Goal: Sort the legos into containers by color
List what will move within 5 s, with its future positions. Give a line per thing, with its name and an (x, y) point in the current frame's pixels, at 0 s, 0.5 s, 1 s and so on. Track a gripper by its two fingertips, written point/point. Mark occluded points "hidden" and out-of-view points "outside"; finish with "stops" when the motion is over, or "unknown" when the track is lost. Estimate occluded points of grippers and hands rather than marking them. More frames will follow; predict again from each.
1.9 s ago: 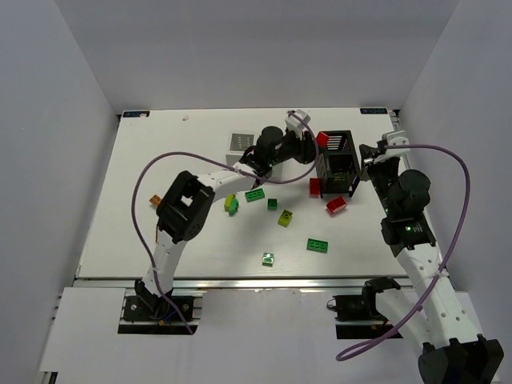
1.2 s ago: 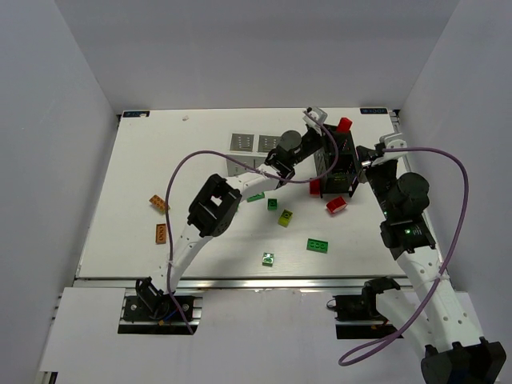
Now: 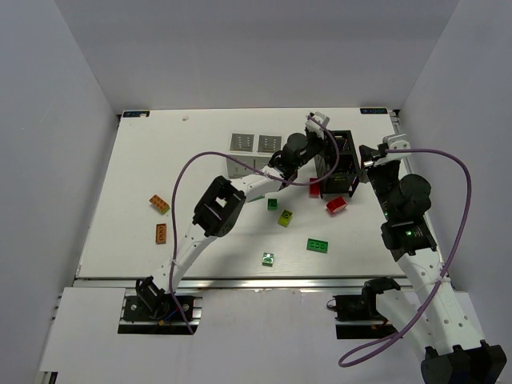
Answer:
rounded red lego brick: (336, 206) (336, 206) (336, 206) hidden hidden hidden hidden hidden hidden hidden (331, 126)
robot's left gripper: (333, 133)/(344, 140) (322, 127)/(326, 129) (246, 166)/(268, 175) (217, 163)/(242, 174) (218, 166)/(243, 177) (220, 167)/(244, 178) stops
robot's right gripper: (361, 145)/(361, 145) (350, 151)/(363, 147) (313, 204)/(320, 177) (326, 218)/(320, 198) (333, 214)/(326, 197) (332, 213)/(325, 196) (336, 213)/(328, 198) (336, 209)/(332, 201) (321, 219)/(319, 209) (314, 145)/(323, 137) (337, 128)/(347, 126)

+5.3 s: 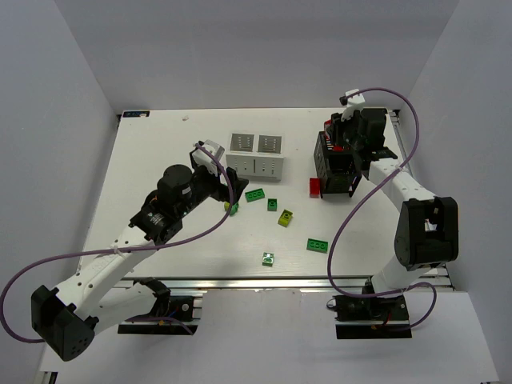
rounded red lego brick: (330, 126) (331, 133) (332, 145) stops
robot's left gripper: (225, 168)/(247, 180) (227, 169)/(249, 182) (230, 171)/(252, 184) (254, 183)/(260, 187) (283, 198)/(295, 202) (294, 191)/(308, 193) (300, 186)/(313, 188) (302, 182)/(316, 183) (306, 180)/(318, 181) (306, 183)/(317, 185) (308, 186)/(316, 187)
robot's right gripper: (329, 128)/(338, 126) (331, 131)/(340, 128) (330, 136)/(343, 133) (337, 129)/(338, 129) (334, 166)/(348, 157) (350, 157)/(366, 151) (354, 155)/(371, 149) stops

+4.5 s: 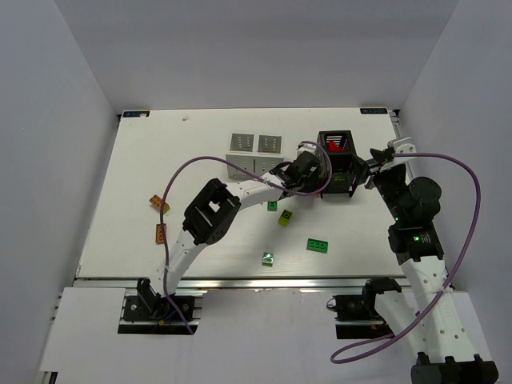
rectangular red lego brick: (314, 187) (310, 193) (305, 199) (303, 202) (303, 202) (303, 202) (302, 202) (298, 202) (298, 200) (306, 175) hidden
robot's left gripper: (307, 185)/(317, 186) (307, 188)/(314, 188) (293, 196)/(304, 199) (290, 197)/(305, 200) (292, 195)/(307, 198) (298, 189)/(313, 192) (293, 192)/(308, 195) (293, 195)/(303, 198) (297, 192)/(305, 195) (310, 157)/(319, 161) (332, 131)/(340, 137)
robot's right gripper: (354, 154)/(370, 149) (354, 154)/(370, 149) (354, 154)/(370, 149) (354, 154)/(370, 149) (352, 155)/(368, 150) (352, 155)/(368, 150) (352, 155)/(368, 150) (352, 155)/(368, 150) (352, 155)/(368, 150) (368, 150)/(368, 150) (372, 151)/(372, 151)

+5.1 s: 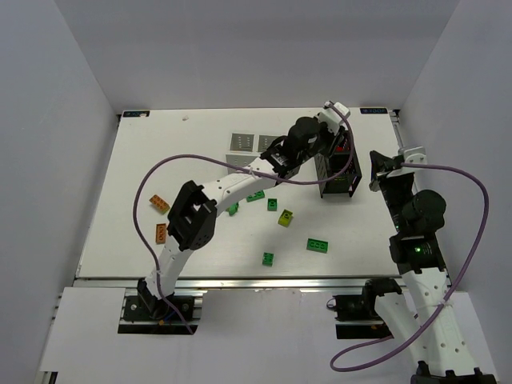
rectangular red lego brick: hidden hidden (340, 129) (340, 130) (341, 137) (343, 146) stops
robot's left gripper: (333, 130)/(341, 136) (334, 124)/(343, 130) (336, 124)/(344, 129) (336, 121)/(344, 126) (334, 121)/(346, 128) (336, 127)/(336, 127) (260, 119)/(282, 127) (196, 181)/(218, 181) (216, 168)/(235, 170) (202, 163)/(222, 167) (203, 164)/(223, 168)
robot's right gripper: (372, 151)/(372, 151) (376, 150)/(376, 150) (376, 150)/(376, 150) (376, 150)/(376, 150) (376, 150)/(376, 150) (375, 150)/(375, 150) (323, 189)/(342, 165) (311, 209)/(321, 182) (303, 217)/(310, 192) (302, 219)/(310, 196) (281, 208)/(298, 192)

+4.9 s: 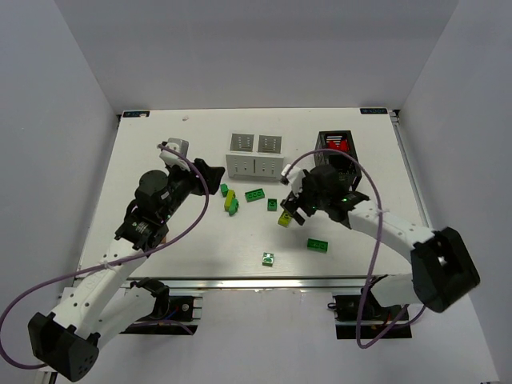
robot's right gripper: (288, 213)/(301, 193) (281, 201)/(301, 192) (280, 208)/(300, 201) (282, 215)/(301, 207) (284, 218)/(299, 212) (287, 218)/(294, 214) (284, 201)/(291, 195) (328, 164)/(338, 160) (342, 155)/(353, 153) (331, 157)/(341, 155) (329, 159)/(344, 155)

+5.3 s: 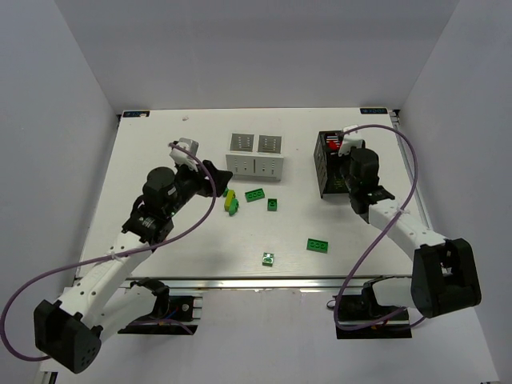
joined lime and green lego bricks: (231, 202) (231, 202) (231, 202) (231, 202) (231, 203) (234, 204) (252, 204) (278, 199) (278, 194) hidden (281, 187)
robot's left gripper: (213, 167)/(231, 172) (228, 188)/(237, 189) (219, 194)/(239, 198) (224, 193)/(239, 196) (227, 195)/(237, 197) (228, 198)/(235, 199) (266, 188)/(272, 190) (283, 180)/(289, 183) (278, 177)/(284, 180) stops
robot's right gripper: (329, 158)/(348, 154) (310, 180)/(314, 173) (303, 196)/(308, 184) (304, 196)/(309, 183) (305, 195)/(310, 182) (305, 196)/(310, 183) (298, 197)/(303, 187) (292, 188)/(304, 181) (281, 196)/(291, 190) (277, 197)/(286, 193) (277, 198)/(282, 194)

